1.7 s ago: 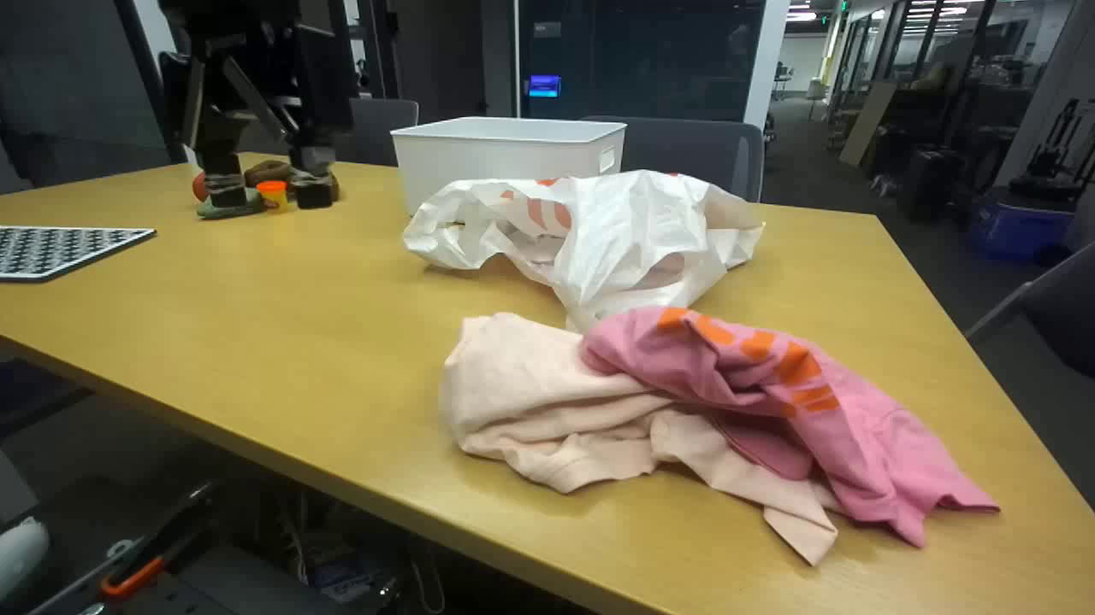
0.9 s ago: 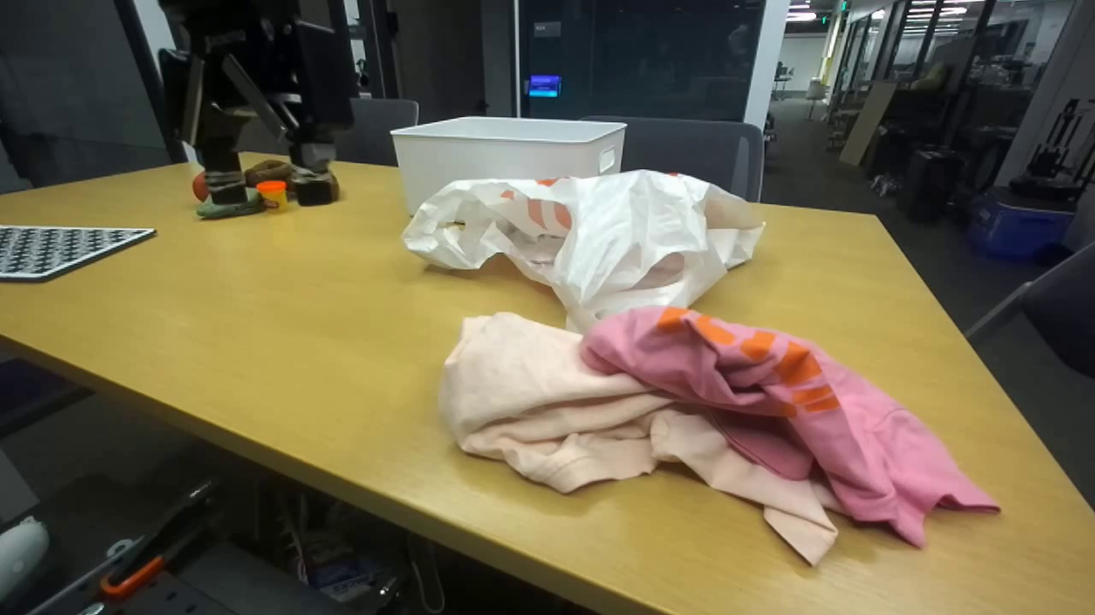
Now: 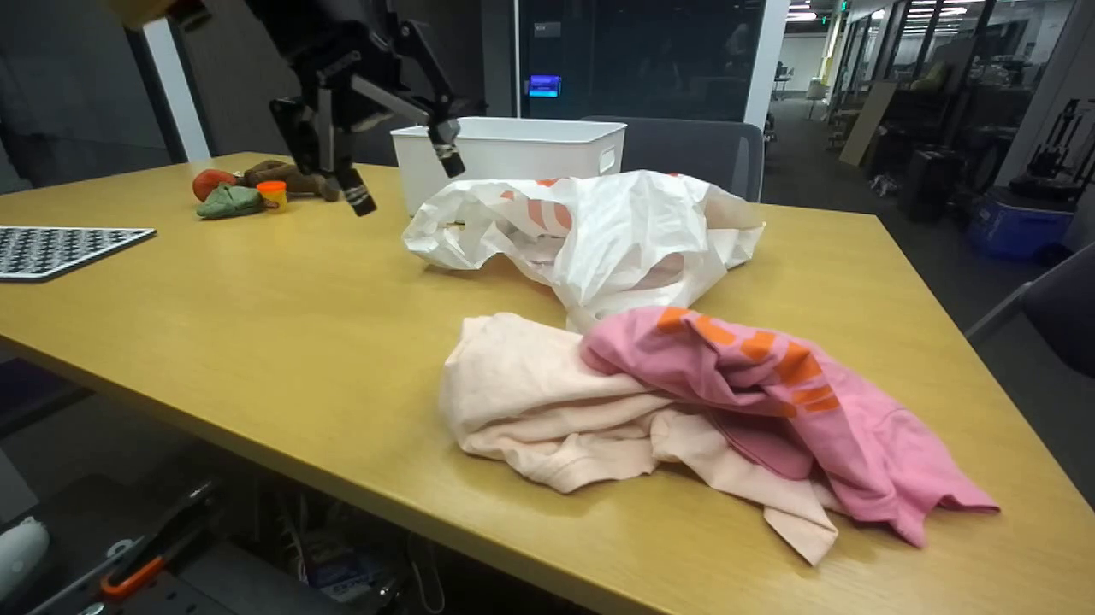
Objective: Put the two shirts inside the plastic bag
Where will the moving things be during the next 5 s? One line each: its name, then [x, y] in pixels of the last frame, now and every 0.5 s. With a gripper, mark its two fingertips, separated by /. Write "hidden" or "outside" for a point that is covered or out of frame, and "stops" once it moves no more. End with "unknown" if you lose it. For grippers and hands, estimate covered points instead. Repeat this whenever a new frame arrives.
white plastic bag with orange print: [590, 237] [590, 237] [590, 237] [592, 237] [594, 237] [600, 218] [603, 205] [601, 190] [600, 192] [601, 213] [602, 231]
gripper: [455, 173]/[371, 211] [562, 154]/[489, 197] [601, 169]/[539, 210] [625, 192]/[580, 226] [605, 203]/[596, 210] [639, 145]/[638, 146] [649, 107]/[648, 108] [622, 78]/[621, 79] [618, 60]/[603, 80] [600, 115]/[551, 156] [576, 162]/[498, 215]

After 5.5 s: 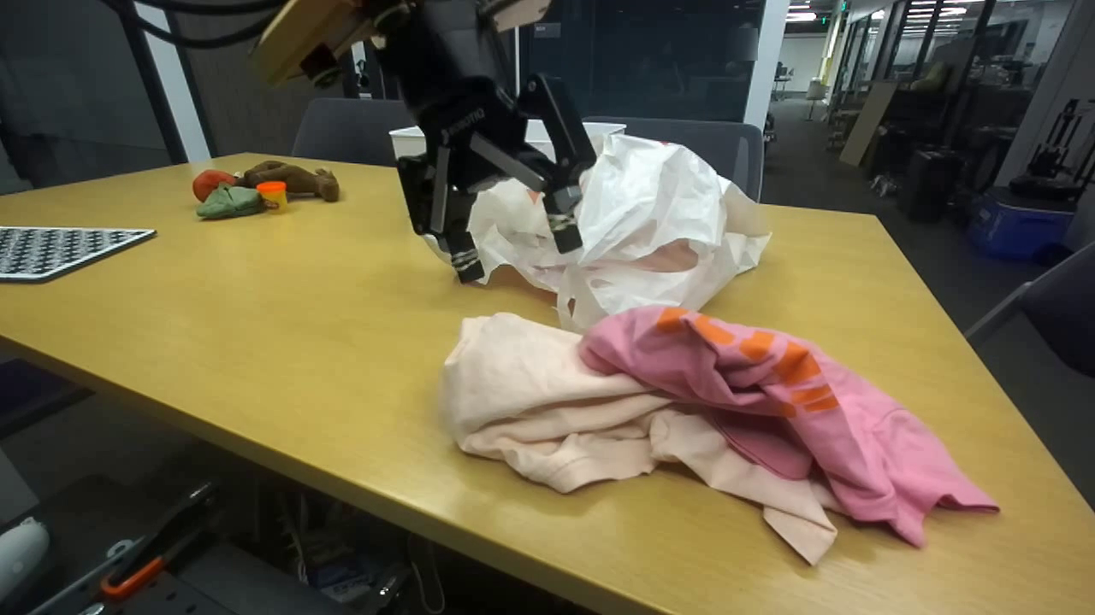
pale peach shirt: [602, 420] [614, 421] [628, 422] [677, 425] [704, 425] [717, 395] [681, 289] [579, 152] [438, 113] [449, 211] [455, 243]
pink shirt with orange print: [790, 407] [809, 412] [830, 419] [874, 414] [898, 404] [880, 342] [817, 207] [714, 63] [562, 36] [482, 101] [501, 153]
gripper: [574, 250]/[481, 281] [700, 345]/[591, 362] [766, 400]/[660, 415] [786, 394]/[739, 402] [775, 379]/[769, 380] [814, 297]/[808, 299] [715, 134]/[711, 138] outside outside [433, 44]/[430, 47] [453, 131]/[450, 133]

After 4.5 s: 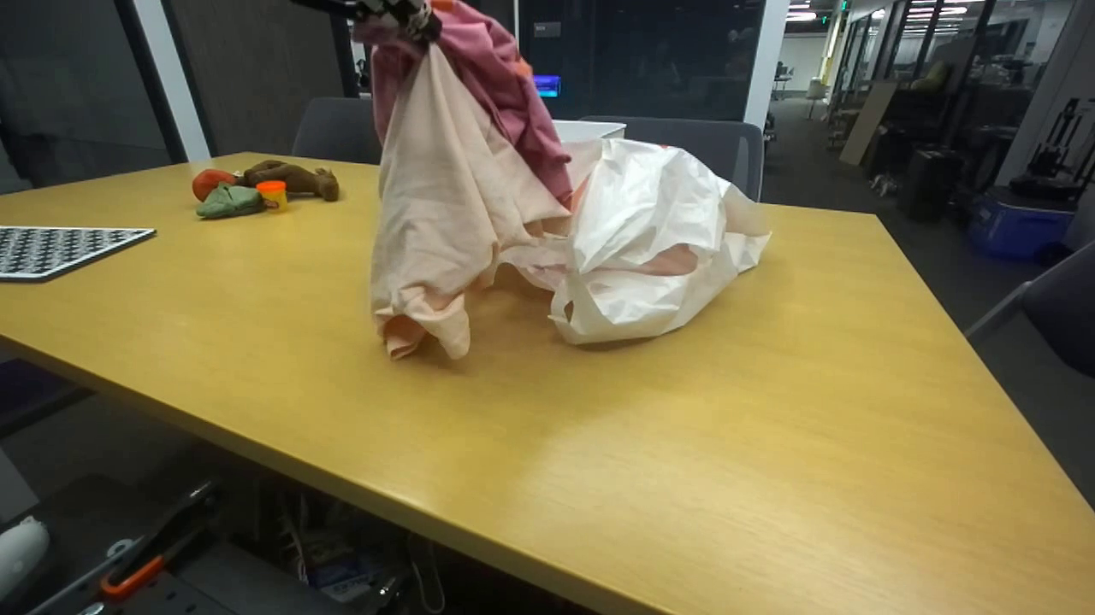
pale peach shirt: [448, 208] [455, 241] [461, 274] [481, 284] [509, 278] [541, 273] [555, 272] stops
pink shirt with orange print: [481, 97] [500, 149] [519, 201] [546, 227] [578, 235] [608, 229] stops
gripper: [435, 35]/[432, 38] [449, 126]/[445, 129] [515, 166]/[512, 168] [559, 199]/[556, 200] [612, 207]/[609, 209] [637, 188]/[632, 191] [638, 183]/[615, 196] [604, 165]/[550, 189] [532, 202]/[462, 210] [511, 251]/[438, 253] [526, 281]/[461, 282]

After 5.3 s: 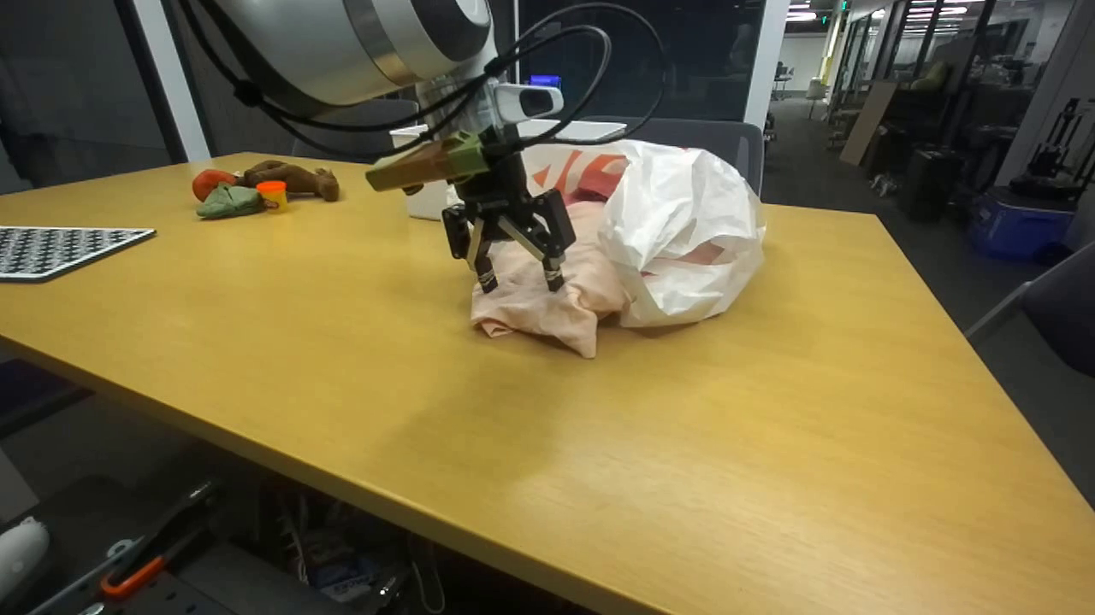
pale peach shirt: [553, 277] [560, 277] [567, 264] [575, 236] [574, 229] [583, 243] [585, 246] [580, 236] stops
gripper: [556, 289]/[494, 292] [570, 305]/[533, 305] [560, 290]/[554, 290] [572, 183]/[566, 184] [567, 186]/[561, 188] [602, 201]/[597, 203] [627, 205]/[602, 213] [626, 181]/[570, 198] [565, 183]/[495, 190] [513, 190]/[440, 189] [495, 215]/[431, 214]

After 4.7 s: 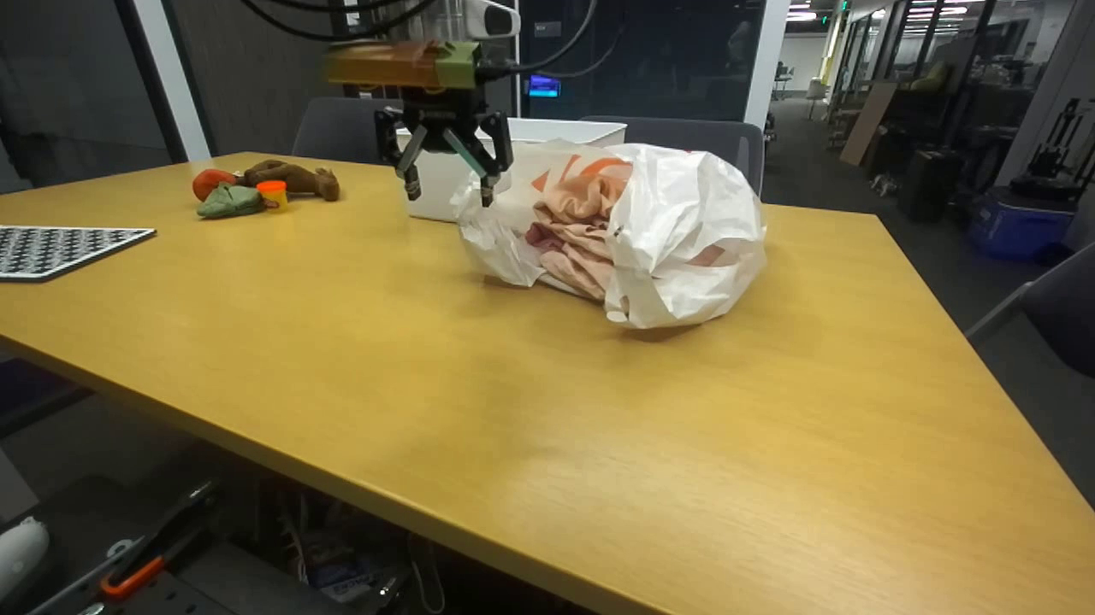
white plastic bag with orange print: [618, 231] [619, 231] [620, 231] [621, 230] [626, 222] [616, 200] [613, 195] [611, 192] [611, 164] [598, 202] [595, 216]
pale peach shirt: [580, 232] [580, 232] [580, 232] [580, 232] [583, 231] [589, 207] [587, 204] [588, 203] [595, 193] [578, 214] [572, 219]
pink shirt with orange print: [613, 236] [613, 236] [613, 236] [613, 236] [614, 236] [613, 223] [610, 220] [609, 220] [613, 214] [595, 233] [588, 239]
gripper: [487, 205]/[419, 201] [507, 226]/[446, 227] [506, 233]/[481, 235] [496, 244]/[495, 244] [495, 159]/[494, 159] [503, 79]/[502, 79] [494, 89]/[494, 89] [491, 69]/[490, 69] [491, 15]/[490, 16] [496, 62]/[486, 73] [500, 78]/[453, 119]

